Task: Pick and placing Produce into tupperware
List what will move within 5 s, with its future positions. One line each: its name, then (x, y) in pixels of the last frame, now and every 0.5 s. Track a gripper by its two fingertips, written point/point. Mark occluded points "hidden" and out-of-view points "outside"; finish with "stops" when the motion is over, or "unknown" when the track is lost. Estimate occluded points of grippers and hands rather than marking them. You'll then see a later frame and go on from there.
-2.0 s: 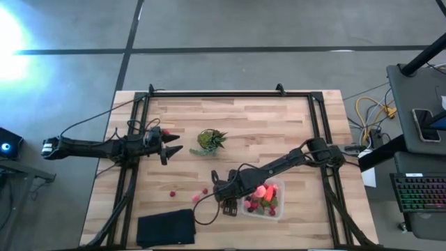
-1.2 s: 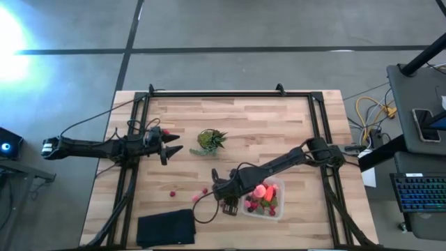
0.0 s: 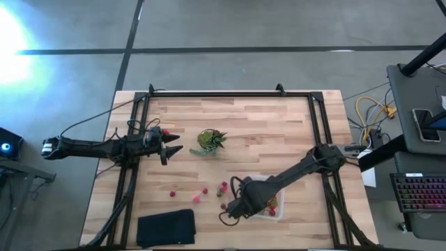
dark red cherry: (223, 206) hidden hidden hidden hidden hidden hidden hidden hidden hidden (248, 209)
robot's right gripper: (257, 200)/(265, 193) (227, 215)/(231, 201) (227, 209)/(229, 198) (222, 213)/(224, 202) (222, 210)/(223, 203) (223, 206)/(224, 201) (245, 205)/(249, 199) (252, 203)/(259, 196) (263, 202)/(275, 198) (252, 197)/(265, 197) (223, 186)/(234, 185)

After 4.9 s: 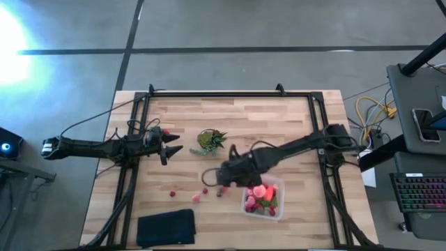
small pink strawberry: (222, 188) (221, 189) (220, 190) (221, 191) (220, 206) hidden hidden hidden hidden hidden hidden
robot's right gripper: (225, 188)/(237, 188) (219, 192)/(230, 188) (215, 193)/(226, 189) (217, 192)/(226, 189) (216, 187)/(221, 185) (226, 202)/(230, 193) (226, 206)/(226, 193) (221, 206)/(224, 194) (220, 204)/(223, 194) (221, 203)/(224, 196) (225, 194)/(229, 188)

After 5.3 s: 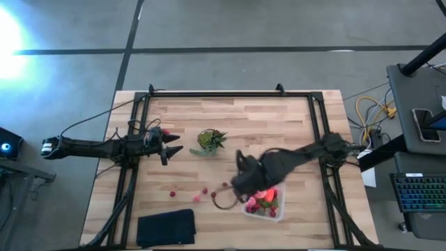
robot's right gripper: (250, 186)/(256, 182) (264, 204)/(270, 202) (259, 200)/(272, 196) (230, 185)/(234, 173) (224, 189)/(223, 177) (226, 187)/(226, 179) (225, 188)/(225, 180) (225, 185)/(225, 183) (228, 178)/(228, 175) (268, 192)/(270, 191) (263, 194)/(273, 191)

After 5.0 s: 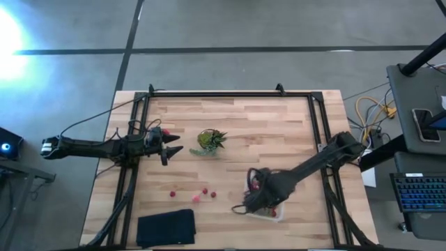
robot's left gripper: (180, 138)/(183, 147) (180, 138)/(184, 147) (180, 138)/(184, 147) (180, 138)/(184, 147) (181, 136)/(184, 144) (182, 136)/(185, 143) (183, 136)/(186, 143) (184, 134)/(186, 141) (183, 132)/(185, 139) (178, 120)/(175, 129) (166, 123)/(171, 134)
robot's right gripper: (263, 194)/(273, 191) (227, 193)/(231, 183) (233, 173)/(240, 164) (260, 146)/(267, 137) (269, 165)/(276, 157) (258, 163)/(256, 156) (281, 145)/(280, 139) (280, 146)/(281, 139) (279, 149)/(280, 143) stops

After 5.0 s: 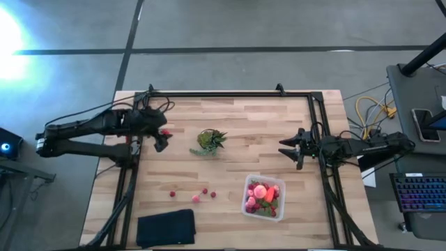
strawberry with green leaves: hidden hidden hidden (155, 132) hidden hidden hidden hidden hidden hidden (176, 114)
robot's left gripper: (166, 123)/(171, 134) (158, 125)/(164, 136) (150, 128)/(155, 139) (152, 115)/(154, 127) (146, 119)/(148, 131) (154, 129)/(155, 140) (157, 125)/(158, 136) (154, 124)/(156, 134) (156, 128)/(157, 132) (158, 124)/(159, 128) (189, 116)/(190, 120)

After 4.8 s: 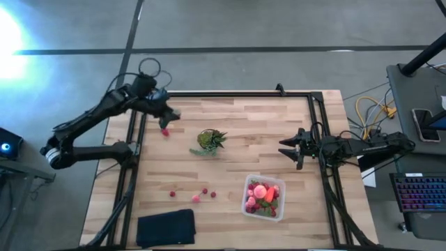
strawberry with green leaves: (176, 114) hidden (255, 188) (260, 196) (267, 206) stops
robot's left gripper: (176, 113)/(178, 117) (215, 142)/(214, 148) (251, 175)/(249, 181) (256, 196)/(254, 203) (252, 173)/(250, 188) (185, 123)/(191, 132) (167, 127)/(169, 137) (168, 127)/(169, 137) (172, 125)/(173, 135) (170, 123)/(171, 132) (169, 123)/(170, 128)

